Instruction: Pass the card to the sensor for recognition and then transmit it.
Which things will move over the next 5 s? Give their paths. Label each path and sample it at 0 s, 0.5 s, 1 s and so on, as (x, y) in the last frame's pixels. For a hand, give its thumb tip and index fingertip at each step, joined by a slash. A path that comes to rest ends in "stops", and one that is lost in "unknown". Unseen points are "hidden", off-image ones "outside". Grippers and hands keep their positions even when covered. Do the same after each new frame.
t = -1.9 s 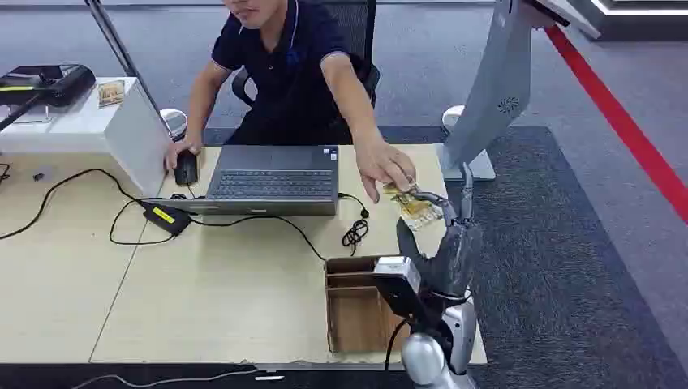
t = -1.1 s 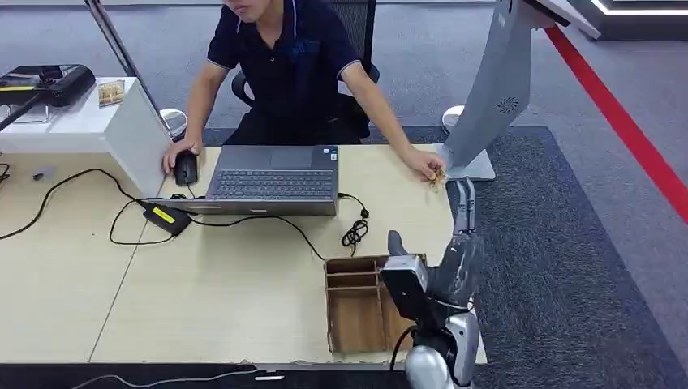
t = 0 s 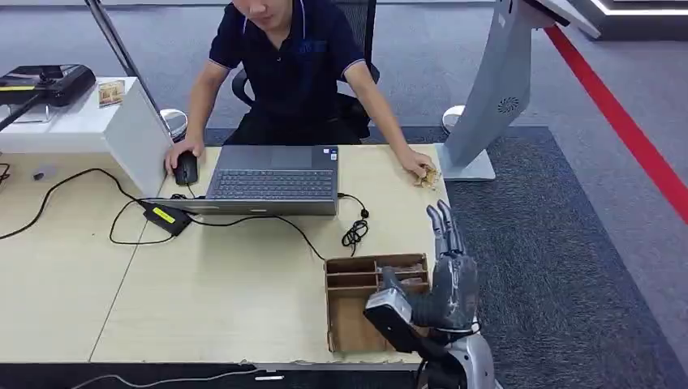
robot hand: (386, 269)/(429, 206) (384, 276)/(418, 215) (386, 285)/(411, 226) (385, 290)/(405, 232) (385, 291)/(401, 235) (384, 291)/(400, 236) (384, 290)/(399, 236) (386, 288)/(400, 234) (387, 283)/(393, 245) stops

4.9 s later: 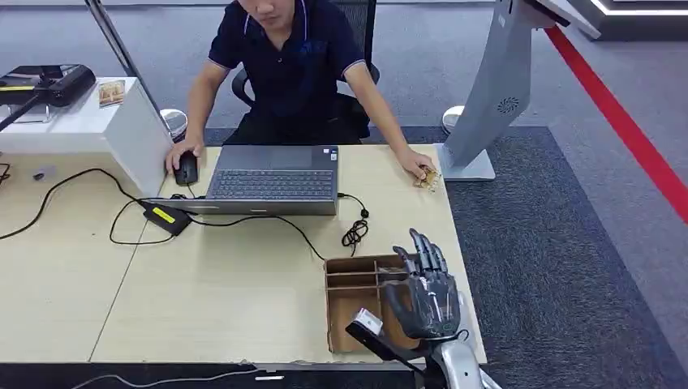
robot hand: (389, 285)/(394, 248) (392, 285)/(397, 251) (396, 283)/(399, 260) (399, 282)/(402, 269) (398, 280)/(403, 265) (397, 279)/(404, 262) (396, 278)/(405, 259) (396, 278)/(405, 259) (398, 278)/(408, 262) (403, 278)/(410, 264) (405, 279)/(411, 264)

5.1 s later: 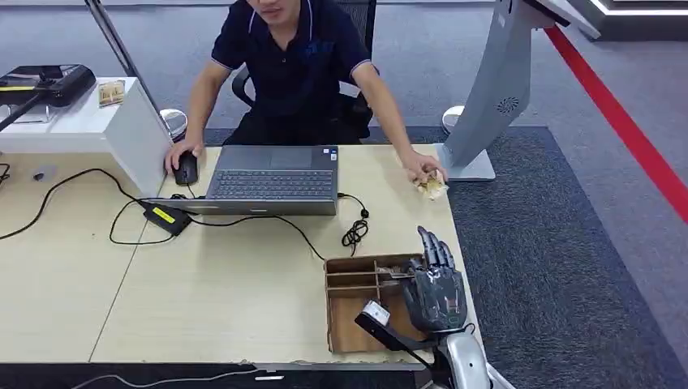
yellow printed card: (431, 186) (439, 208) (443, 214) (443, 197) (424, 187) (397, 182) hidden hidden hidden hidden (406, 174)
beige hotel card: (400, 273) (417, 250) (490, 220) (474, 210) (432, 200) (402, 205) (376, 179) (389, 176) (403, 172) (410, 171) (414, 171)
robot hand: (405, 279)/(412, 264) (419, 265)/(417, 254) (486, 243)/(489, 229) (469, 233)/(471, 219) (427, 220)/(427, 208) (403, 219)/(401, 210) (383, 229)/(415, 177) (401, 243)/(446, 194) (419, 257)/(477, 212) (429, 268)/(490, 227) (436, 276)/(497, 239)
human hand on the right: (425, 181)/(444, 179) (433, 199)/(441, 207) (427, 196)/(448, 213) (457, 158)/(460, 184) (437, 172)/(448, 178) (401, 186)/(416, 190) (381, 170)/(392, 179) (388, 171)/(401, 178) (395, 172)/(410, 176) stops

